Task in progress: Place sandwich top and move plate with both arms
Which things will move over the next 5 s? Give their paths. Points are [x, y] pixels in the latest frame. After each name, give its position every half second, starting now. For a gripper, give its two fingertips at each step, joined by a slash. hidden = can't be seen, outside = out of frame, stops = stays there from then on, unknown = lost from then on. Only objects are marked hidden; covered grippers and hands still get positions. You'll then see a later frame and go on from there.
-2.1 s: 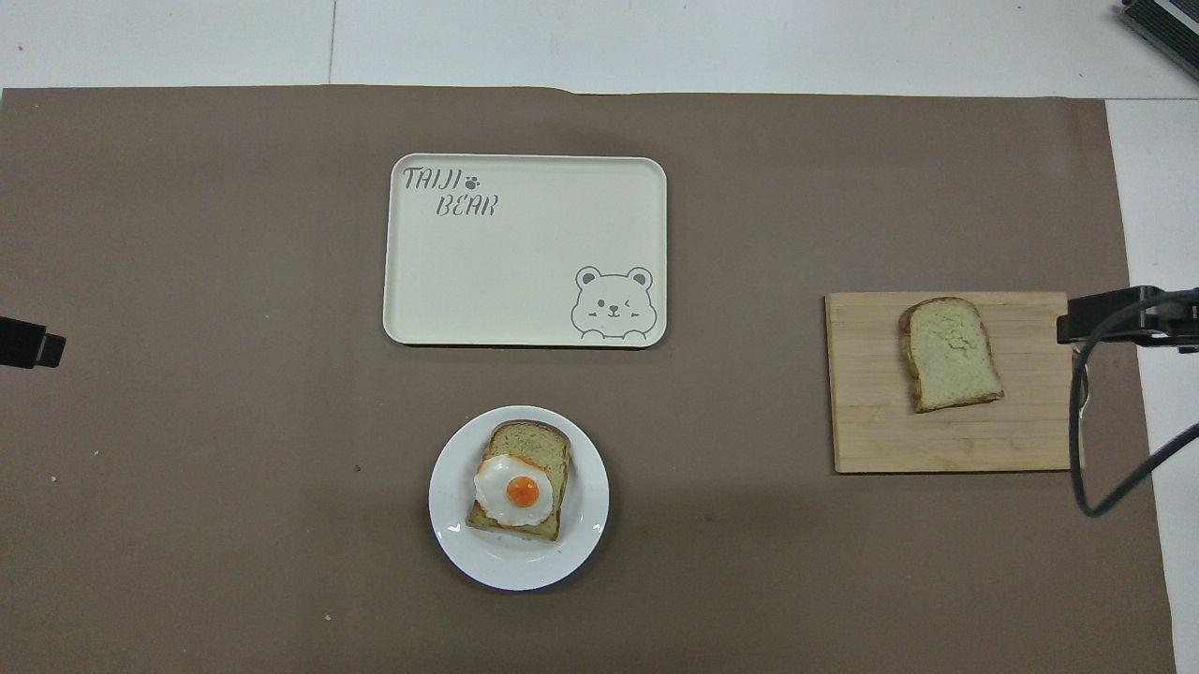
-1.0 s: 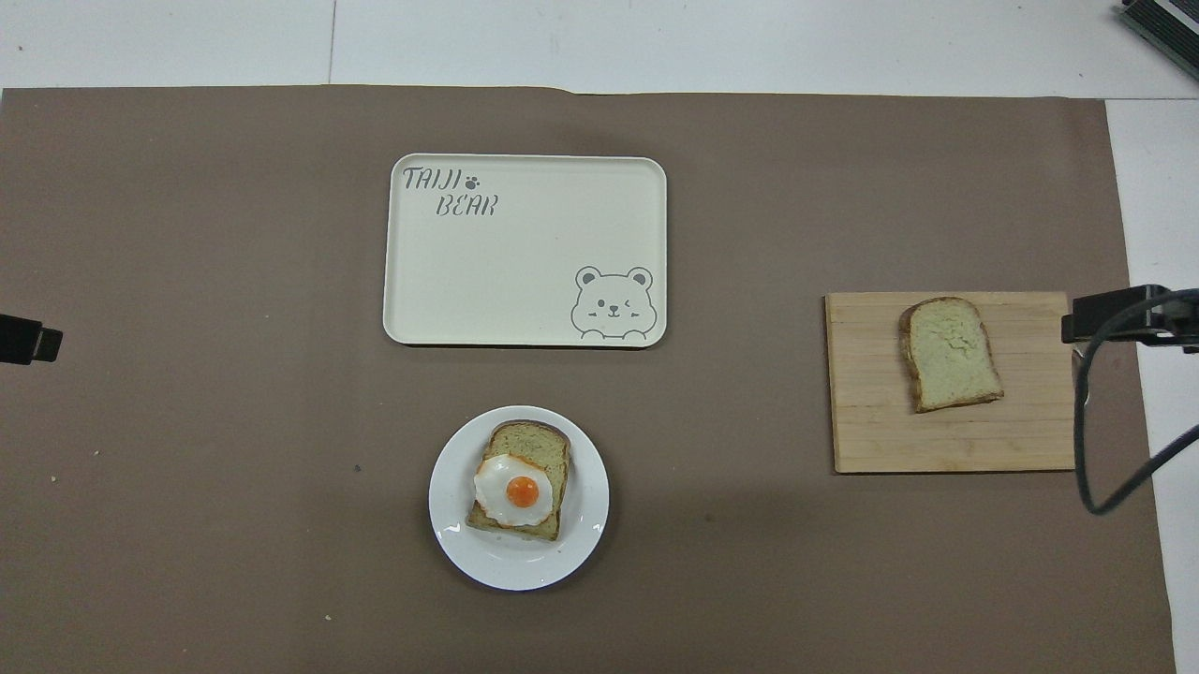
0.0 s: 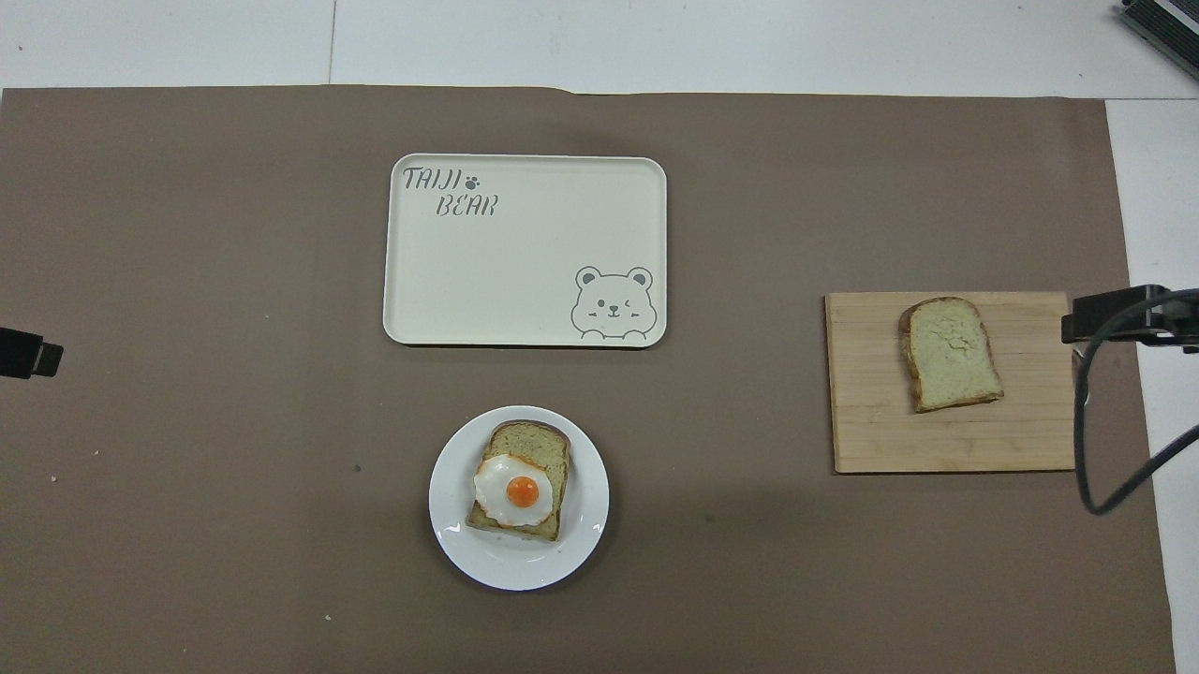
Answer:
right gripper: [1062, 330]/[1073, 315] [1062, 330]/[1073, 315] [1062, 330]/[1073, 315] [1062, 330]/[1073, 315] [1062, 330]/[1073, 315] [1062, 330]/[1073, 315] [1062, 330]/[1073, 315] [1060, 327]/[1071, 313] [1045, 317]/[1055, 306] [1021, 303]/[1029, 296] [1000, 294]/[1009, 287]

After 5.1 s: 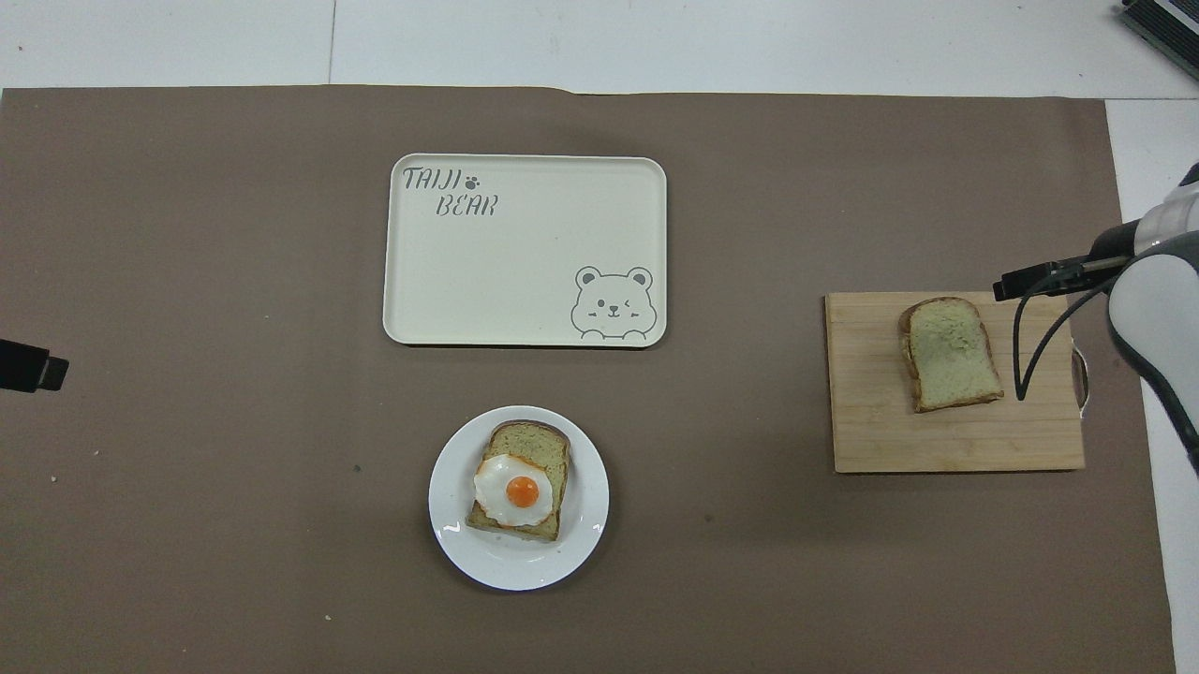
plain bread slice: [952, 354] [952, 354] [952, 354] [952, 354] [952, 353] [953, 350] [966, 365] [979, 388] [956, 401] [901, 403] [833, 394]
right gripper: [995, 292]/[1004, 285] [966, 301]/[977, 296] [956, 319]/[967, 315] [956, 333]/[966, 332] [963, 331]/[970, 333] [969, 328]/[974, 330] [983, 337]/[989, 339] [994, 355]/[999, 357] [967, 367]/[973, 369] [913, 367]/[919, 369] [848, 359]/[854, 361]

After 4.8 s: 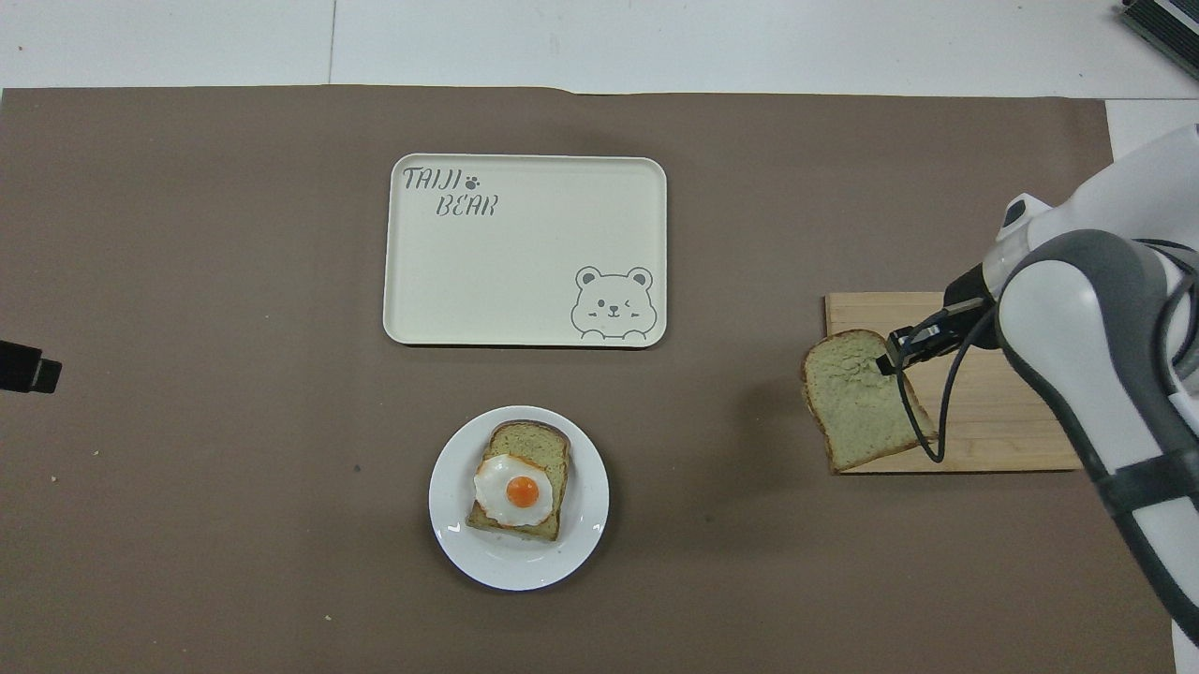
plain bread slice: [866, 401] [795, 386] [690, 396] [551, 431] [499, 449] [507, 457] stops
left gripper: [58, 378]/[54, 378] [59, 378]/[56, 378] [61, 378]/[57, 378] [62, 378]/[58, 378] [62, 378]/[58, 378] [64, 379]/[60, 379] [67, 382]/[63, 382] [92, 400]/[82, 400] [164, 447]/[134, 447] [217, 454]/[183, 453] [321, 444]/[296, 439]
right gripper: [879, 365]/[884, 367] [812, 352]/[818, 354] [708, 359]/[713, 361] [553, 396]/[559, 398] [492, 418]/[498, 419] [500, 425]/[506, 427] [505, 421]/[511, 424] [535, 384]/[545, 387] [638, 308]/[647, 309] [694, 284]/[705, 288] [784, 261]/[795, 266]

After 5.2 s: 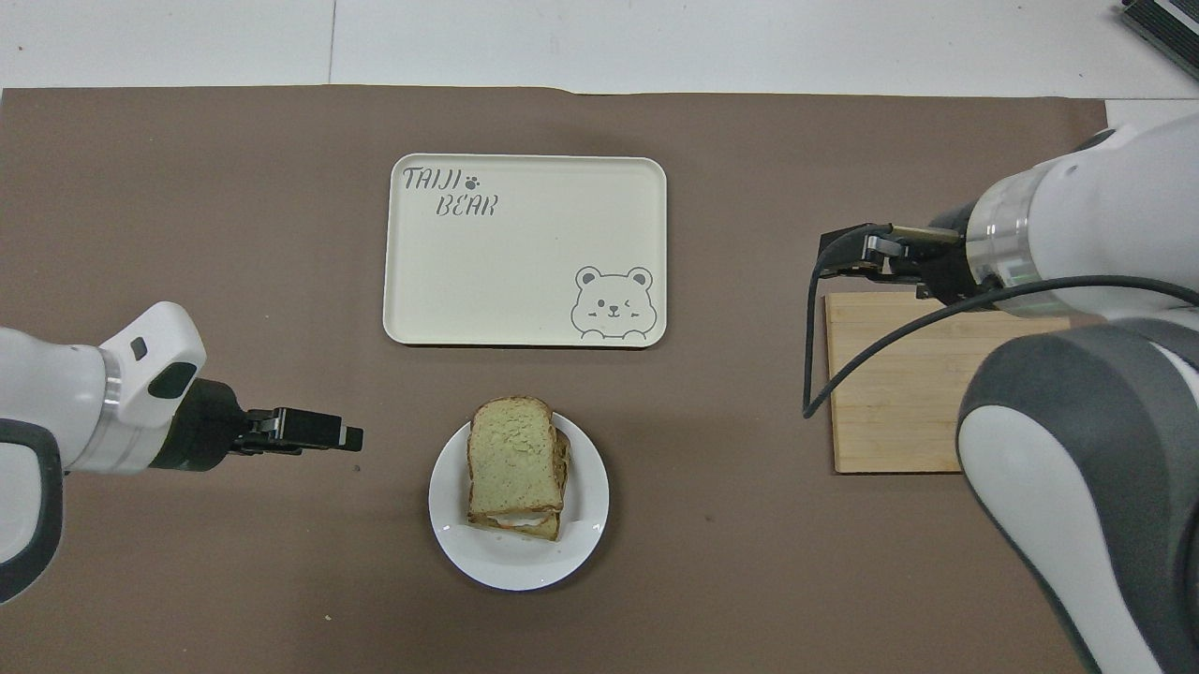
plain bread slice: [513, 457] [513, 457] [513, 457] [516, 456] [522, 453] [498, 377] [460, 237] [465, 191] [493, 198] [509, 208] [506, 210]
round white plate: [519, 498] [519, 498] [519, 498] [521, 497] [526, 496] [505, 420] [473, 279] [476, 233] [503, 239] [520, 247] [519, 249]
bread slice with fried egg: [519, 481] [519, 481] [519, 481] [521, 480] [526, 478] [503, 399] [473, 262] [475, 216] [501, 222] [518, 230] [517, 232]
left gripper: [362, 440]/[339, 434] [396, 455]/[373, 451] [439, 481]/[418, 479] [449, 491]/[435, 490] [457, 492]/[447, 492] [434, 423]/[425, 425] [404, 293]/[394, 295] [410, 248]/[400, 250] [438, 251]/[428, 253] [442, 246]/[431, 243] [398, 240]/[390, 234]
right gripper: [819, 253]/[830, 258] [874, 251]/[885, 248] [999, 249]/[1015, 235] [1092, 255]/[1116, 239] [1143, 270]/[1167, 254] [1063, 303]/[1077, 288] [1057, 318]/[1068, 305] stops

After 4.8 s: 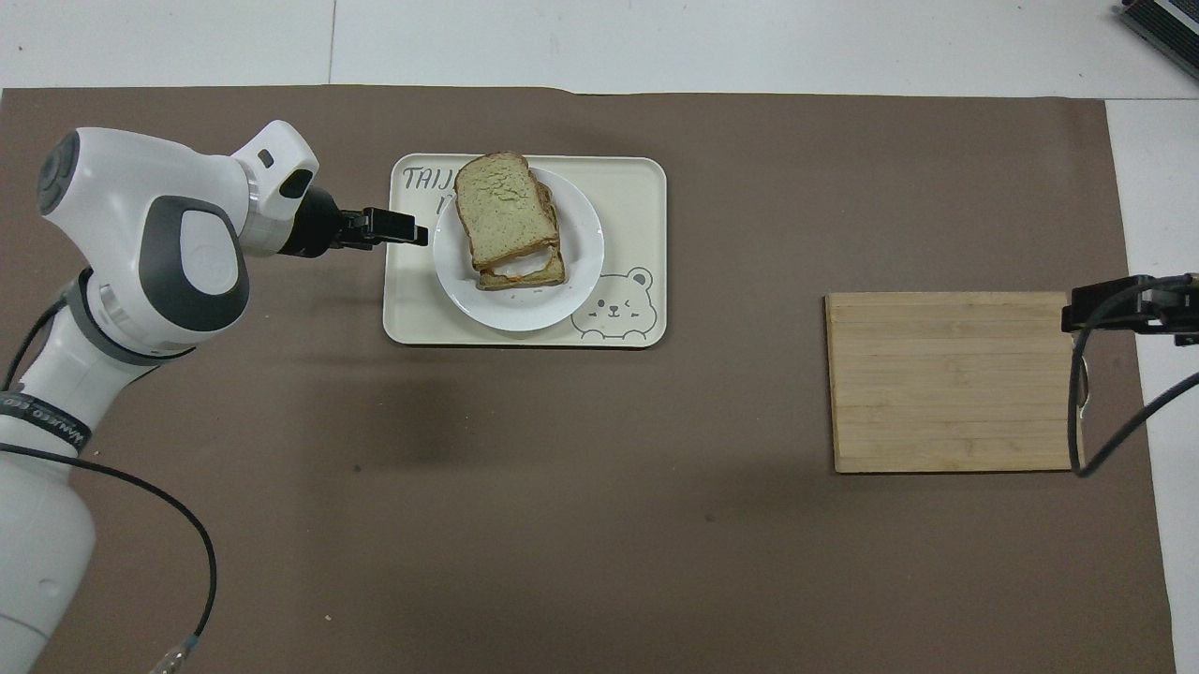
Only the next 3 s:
left gripper: [427, 236]/[416, 230] [362, 245]/[356, 238] [185, 258]/[179, 248] [63, 287]/[58, 285] [37, 344]/[31, 344] [30, 356]/[24, 356] [27, 354]/[22, 354]

